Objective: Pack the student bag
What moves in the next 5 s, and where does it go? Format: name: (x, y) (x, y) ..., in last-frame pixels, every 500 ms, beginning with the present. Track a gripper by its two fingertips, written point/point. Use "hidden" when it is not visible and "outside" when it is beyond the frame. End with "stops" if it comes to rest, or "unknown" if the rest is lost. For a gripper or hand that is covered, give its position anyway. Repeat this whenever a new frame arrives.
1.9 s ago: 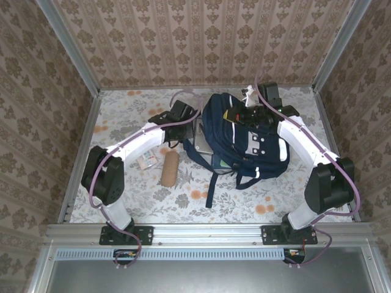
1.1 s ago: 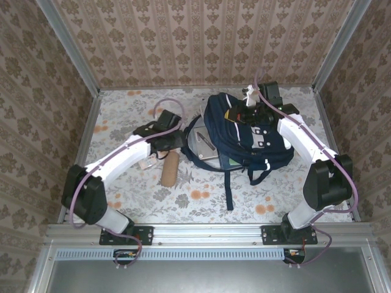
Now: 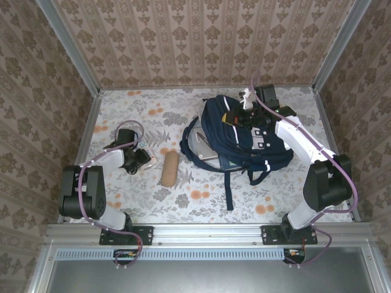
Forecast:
white printed stationery packet: (145, 154) (147, 153) hidden hidden hidden (162, 148) (162, 147) (163, 144) (164, 144) stops
robot's left gripper: (138, 166)/(147, 160) (142, 164)/(142, 164) (144, 157)/(144, 157) (148, 153)/(148, 153) (157, 150)/(160, 148) (156, 149)/(163, 145) (145, 146)/(157, 139) (150, 145)/(153, 144) (151, 145)/(155, 143) (159, 139)/(173, 135) (162, 141)/(171, 139)

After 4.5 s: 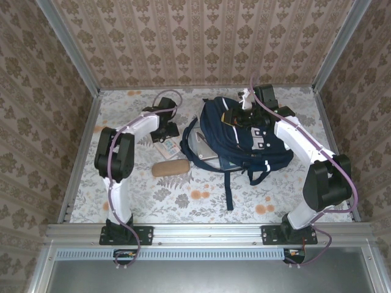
white printed stationery packet: (166, 144) (167, 144) (166, 145) (166, 147) (166, 147) (166, 148) (167, 147) (166, 147) (165, 143) (162, 137) (172, 132)
robot's left gripper: (159, 139)/(173, 135) (162, 141)/(171, 139) (161, 142)/(169, 140) (161, 151)/(169, 147) (165, 160)/(176, 155) (164, 161)/(175, 156) (161, 159)/(171, 152) (164, 158)/(171, 155) (165, 155)/(165, 155) (164, 138)/(164, 138) (182, 128)/(182, 128)
robot's right gripper: (221, 119)/(223, 120) (221, 119)/(223, 120) (220, 119)/(222, 120) (218, 117)/(220, 119) (206, 129)/(215, 129) (206, 144)/(217, 140) (210, 141)/(211, 141) (211, 141)/(211, 141) (211, 140)/(211, 139) (215, 135)/(215, 134) (228, 122)/(229, 122)

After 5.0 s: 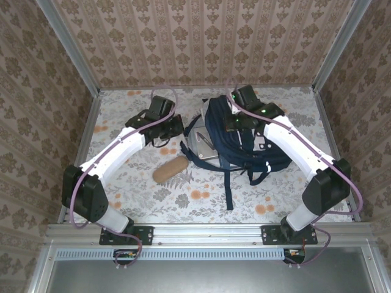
white printed stationery packet: (172, 132) (181, 145) (183, 141) (185, 138) (187, 134) (197, 130) hidden hidden hidden hidden hidden
robot's left gripper: (181, 129)/(181, 129) (209, 131)/(211, 130) (170, 145)/(182, 138) (173, 151)/(182, 142) (183, 137)/(183, 137) (193, 132)/(193, 132) (218, 132)/(218, 132) (210, 138)/(223, 133) (178, 146)/(194, 145) (164, 164)/(183, 169) (165, 168)/(178, 174)

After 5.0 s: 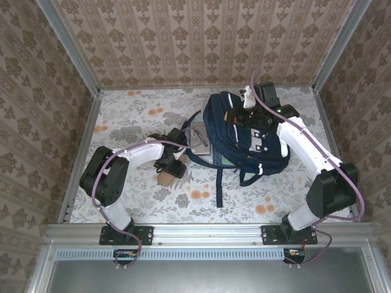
navy blue backpack: (238, 136) (238, 136) (236, 136) (235, 136) (233, 137) (231, 139) (227, 139) (225, 134) (227, 133) (229, 132) (225, 132)
tan glasses case: (172, 170) (180, 159) (204, 140) (211, 138) (211, 139) hidden hidden hidden hidden hidden hidden
robot's left gripper: (165, 168)/(178, 174) (175, 159)/(186, 162) (204, 137)/(214, 135) (203, 137)/(221, 131) (177, 130)/(190, 126) (180, 135)/(181, 135) (176, 139)/(176, 139) (200, 152)/(201, 152) (192, 158)/(209, 156) (176, 125)/(193, 121) (196, 123)/(201, 122)
robot's right gripper: (225, 118)/(226, 118) (225, 118)/(225, 118) (224, 118)/(224, 118) (224, 118)/(224, 118) (221, 120)/(221, 120) (216, 124)/(217, 124) (204, 126)/(204, 126) (200, 126)/(202, 126) (222, 127)/(234, 128) (235, 141)/(253, 152) (234, 138)/(242, 147)

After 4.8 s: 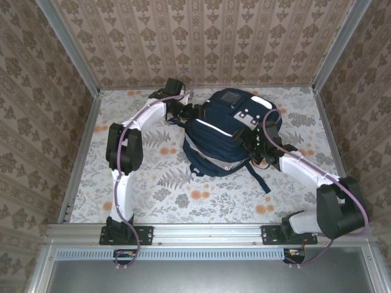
navy blue backpack: (230, 132) (217, 132) (205, 132) (217, 135) (226, 137) (225, 137) (225, 134) (230, 127) stops
robot's left gripper: (189, 119)/(203, 116) (190, 128)/(190, 128) (197, 151)/(197, 150) (219, 159)/(230, 158) (191, 156)/(204, 153) (183, 159)/(195, 153) (193, 152)/(193, 152) (203, 154)/(204, 154) stops
robot's right gripper: (236, 138)/(248, 152) (234, 133)/(238, 137) (230, 118)/(234, 121) (248, 109)/(257, 115) (252, 129)/(263, 135) (237, 153)/(249, 157) (241, 146)/(253, 150) (248, 134)/(261, 137) (228, 162)/(237, 163) (212, 168)/(218, 168) (213, 163)/(219, 164)

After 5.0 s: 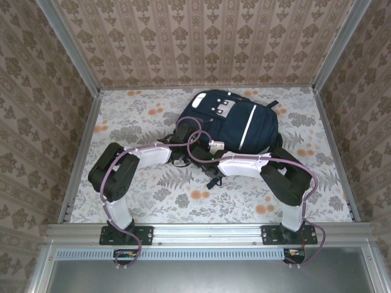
navy blue backpack: (229, 127) (230, 126) (230, 126) (227, 125) (220, 125) (214, 124) (214, 124) (213, 124) (201, 128) (186, 133) (186, 130)
robot's left gripper: (204, 155)/(204, 155) (204, 154)/(204, 154) (203, 152)/(203, 152) (195, 148)/(195, 147) (179, 140)/(179, 140) (180, 147)/(189, 141) (208, 163)/(216, 156) (214, 161)/(214, 161) (183, 161)/(183, 160) (152, 156)/(152, 156) (145, 156)/(154, 148)
robot's right gripper: (212, 163)/(219, 164) (219, 163)/(219, 163) (222, 162)/(222, 162) (234, 166)/(235, 166) (240, 163)/(240, 163) (232, 163)/(232, 163) (232, 163)/(232, 163) (231, 164)/(231, 164) (228, 164)/(228, 164) (218, 163)/(218, 163) (204, 163)/(204, 163)

